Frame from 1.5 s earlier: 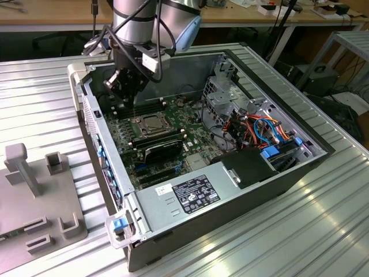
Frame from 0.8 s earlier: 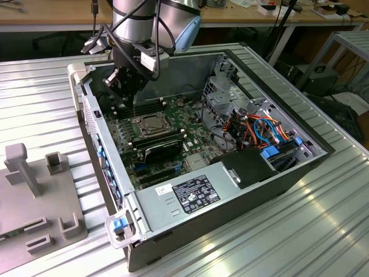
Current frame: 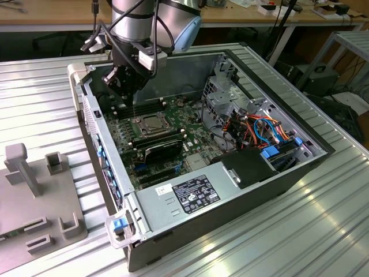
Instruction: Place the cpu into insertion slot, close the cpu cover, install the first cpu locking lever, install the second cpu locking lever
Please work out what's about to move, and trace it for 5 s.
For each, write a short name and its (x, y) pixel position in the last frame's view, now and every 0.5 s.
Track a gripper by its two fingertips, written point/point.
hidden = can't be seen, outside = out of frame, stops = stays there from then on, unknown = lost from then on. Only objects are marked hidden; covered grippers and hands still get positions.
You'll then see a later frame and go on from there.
metal CPU locking lever: (134, 109) (134, 108) (135, 108) (136, 108) (138, 108) (140, 109) (143, 109) stops
gripper: (128, 104)/(128, 104) (128, 104)/(128, 104) (129, 104)/(130, 104) (132, 103)/(132, 103) (136, 102)/(136, 102) (136, 103)/(136, 103) (136, 104)/(136, 104) (136, 104)/(136, 104) (136, 106)/(136, 106) stops

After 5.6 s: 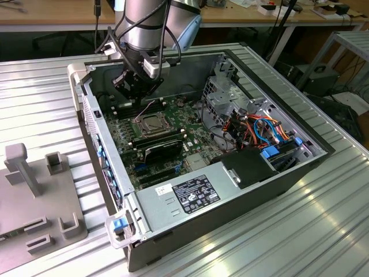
gripper: (136, 107)/(136, 107) (136, 107)/(136, 107) (136, 109)/(136, 109) (137, 111)/(137, 111) (138, 111)/(138, 111) (138, 111)/(138, 111) (138, 111)/(138, 111) (138, 111)/(138, 111) (139, 111)/(140, 111) (142, 111)/(142, 111) (143, 112)/(143, 112)

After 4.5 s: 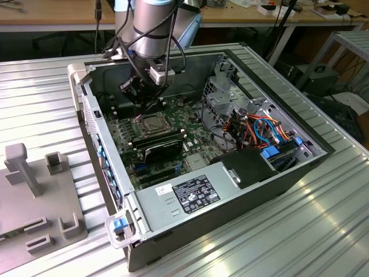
gripper: (142, 111)/(142, 111) (143, 112)/(143, 112) (146, 112)/(146, 112) (149, 112)/(149, 112) (150, 112)/(151, 112) (151, 112)/(151, 112) (151, 112)/(151, 112) (151, 112)/(151, 112) (152, 110)/(152, 110) (152, 108)/(152, 108) (153, 107)/(153, 107)

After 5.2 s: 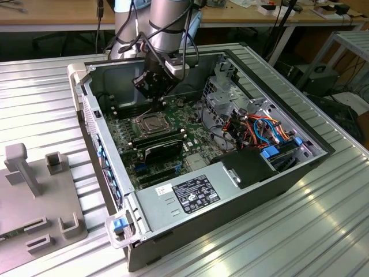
gripper: (153, 106)/(153, 106) (153, 106)/(153, 106) (153, 106)/(153, 106) (153, 106)/(154, 106) (154, 106)/(154, 106) (155, 107)/(155, 107) (155, 106)/(156, 106) (156, 100)/(157, 100) stops

